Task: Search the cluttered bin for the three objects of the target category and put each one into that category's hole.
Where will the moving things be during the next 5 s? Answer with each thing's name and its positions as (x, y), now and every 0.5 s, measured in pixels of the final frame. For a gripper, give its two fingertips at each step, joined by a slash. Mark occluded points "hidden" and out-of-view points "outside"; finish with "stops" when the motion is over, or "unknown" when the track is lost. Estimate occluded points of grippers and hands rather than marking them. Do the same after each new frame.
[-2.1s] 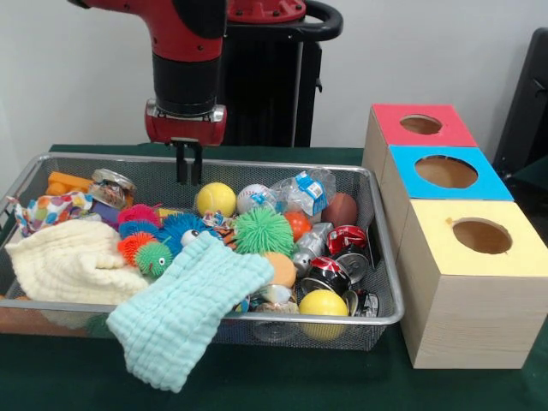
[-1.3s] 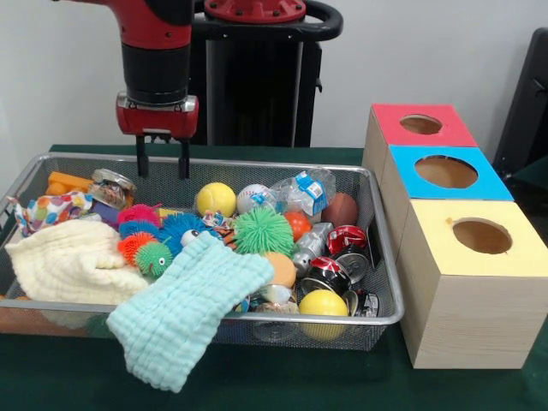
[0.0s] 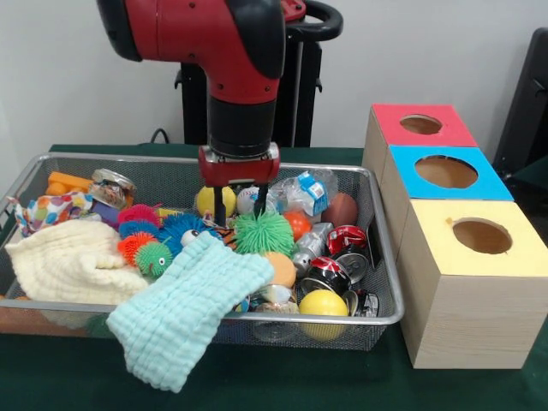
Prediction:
green spiky ball: (263, 237) (251, 236) (253, 235) (257, 235) (266, 235) (255, 235) (256, 234) (262, 234) (261, 234) stops
yellow tennis ball: (216, 201) hidden hidden hidden (207, 201) (204, 202) hidden (199, 201) stops
gripper: (252, 220)/(224, 223) (216, 242)/(187, 244) (206, 243)/(177, 245) (224, 238)/(196, 240) (251, 234)/(223, 236) (229, 241)/(200, 242) (219, 248)/(190, 250) (233, 247)/(205, 249) (230, 247)/(207, 249) (220, 248)/(220, 248) (219, 250)/(219, 250)

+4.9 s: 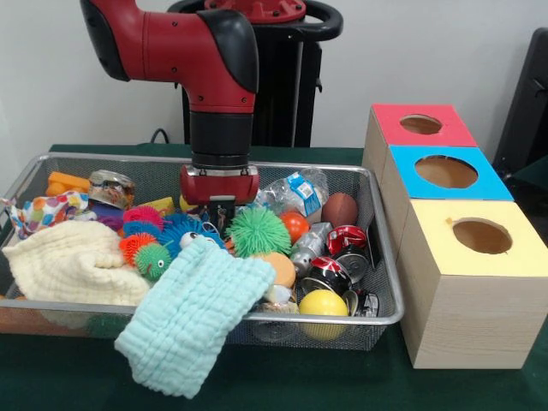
gripper: (219, 250)/(219, 250) (199, 240)/(199, 240) (171, 221)/(171, 221) (173, 219)/(173, 219) (225, 230)/(218, 231) (235, 232)/(204, 234) (208, 234)/(177, 234) (206, 240)/(177, 239) (207, 225)/(177, 223) (195, 211)/(165, 208) (210, 211)/(179, 208)

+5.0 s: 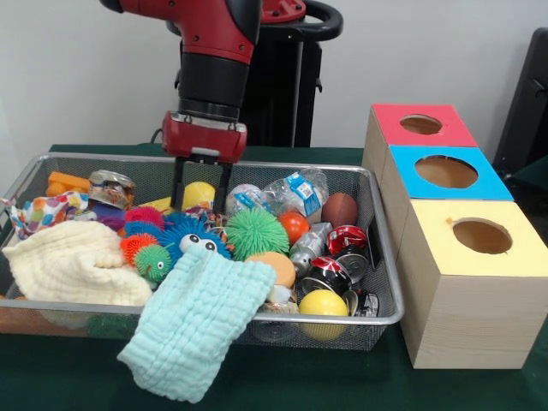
crushed plastic bottle with blue label: (294, 193) (294, 193) (294, 193) (294, 193) (294, 193) (297, 194) (303, 197) (305, 201) stops
gripper: (210, 211)/(179, 208) (237, 212)/(208, 209) (220, 224)/(191, 221) (219, 230)/(190, 228) (224, 226)/(196, 224) (227, 230)/(199, 228) (225, 246)/(197, 244) (217, 262)/(189, 260) (216, 263)/(189, 261) (210, 265)/(196, 264) (200, 277)/(200, 277)

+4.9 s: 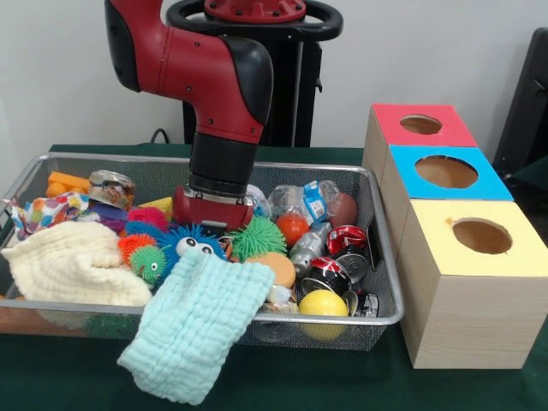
gripper: (200, 274)/(200, 274) (200, 277)/(200, 277) (201, 278)/(201, 278) (198, 254)/(198, 254) (175, 212)/(175, 212) (159, 211)/(159, 211) (208, 243)/(208, 243) (181, 251)/(181, 251) (131, 242)/(125, 241) (165, 243)/(129, 240) (167, 231)/(130, 226)

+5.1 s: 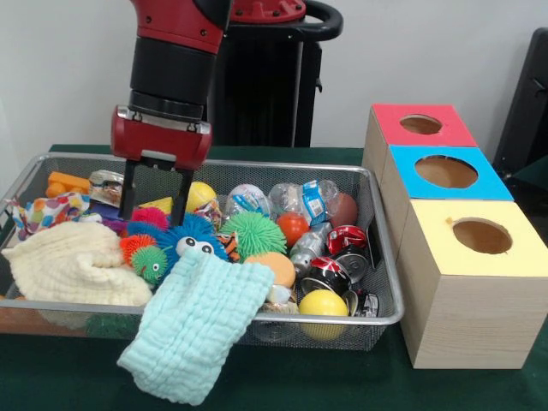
gripper: (165, 225)/(127, 220) (195, 222)/(159, 218) (236, 212)/(203, 209) (216, 208)/(184, 205) (215, 207)/(185, 204) (233, 203)/(204, 201) (241, 208)/(213, 207) (218, 217)/(191, 216) (209, 232)/(180, 230) (209, 236)/(180, 234) (212, 236)/(183, 234)

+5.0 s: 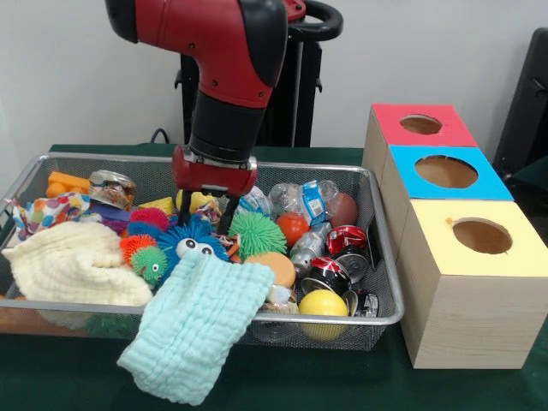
gripper: (219, 229)/(190, 227) (234, 214)/(202, 209) (192, 241)/(160, 237) (204, 252)/(175, 248) (210, 240)/(180, 234) (205, 229)/(172, 222) (210, 228)/(176, 219) (232, 218)/(199, 209) (214, 211)/(178, 200) (200, 216)/(166, 205) (234, 222)/(203, 213)

